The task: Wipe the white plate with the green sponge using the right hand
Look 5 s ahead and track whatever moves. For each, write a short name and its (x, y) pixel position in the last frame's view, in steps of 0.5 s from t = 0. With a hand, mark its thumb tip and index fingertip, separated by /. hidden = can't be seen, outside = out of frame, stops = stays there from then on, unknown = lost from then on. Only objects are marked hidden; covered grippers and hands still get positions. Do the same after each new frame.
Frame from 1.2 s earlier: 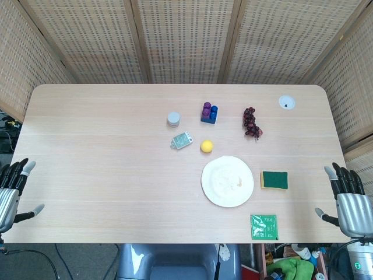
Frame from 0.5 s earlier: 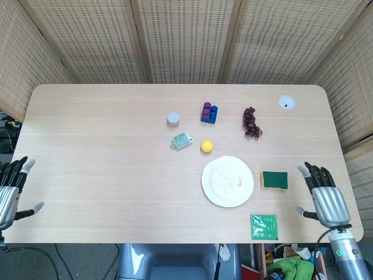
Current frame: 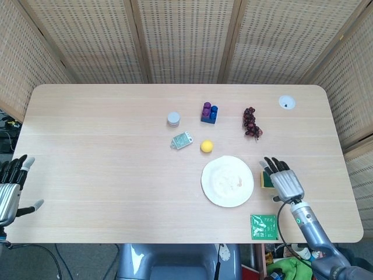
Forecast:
green and yellow sponge: (274, 180) (274, 180) (273, 179) (258, 178) (236, 182) (234, 182) (234, 183) (233, 182) (236, 182) (238, 183) (233, 186)
right robot hand: (273, 199)/(261, 162) (271, 194)/(260, 163) (269, 190)/(260, 164) (255, 189)/(247, 165) (233, 193)/(225, 170) (228, 190)/(223, 169) (228, 191)/(224, 170) (228, 189)/(223, 168) (231, 190)/(227, 169) (233, 191)/(228, 170) (228, 194)/(223, 173)

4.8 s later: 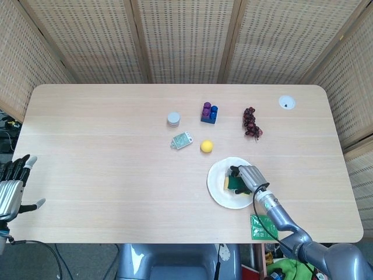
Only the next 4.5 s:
green and yellow sponge: (238, 184) (228, 188) (226, 186) (229, 189) (228, 185) (234, 183) (236, 179) (243, 166) (249, 165) (252, 165)
white plate: (233, 183) (229, 183) (227, 183) (227, 183) (224, 183) stops
right robot hand: (233, 192)/(228, 171) (223, 197)/(217, 176) (220, 193)/(214, 173) (222, 197)/(218, 178) (222, 193)/(216, 175) (227, 190)/(222, 173) (230, 187)/(225, 170) (238, 176)/(233, 153) (248, 181)/(242, 147) (269, 193)/(267, 154)

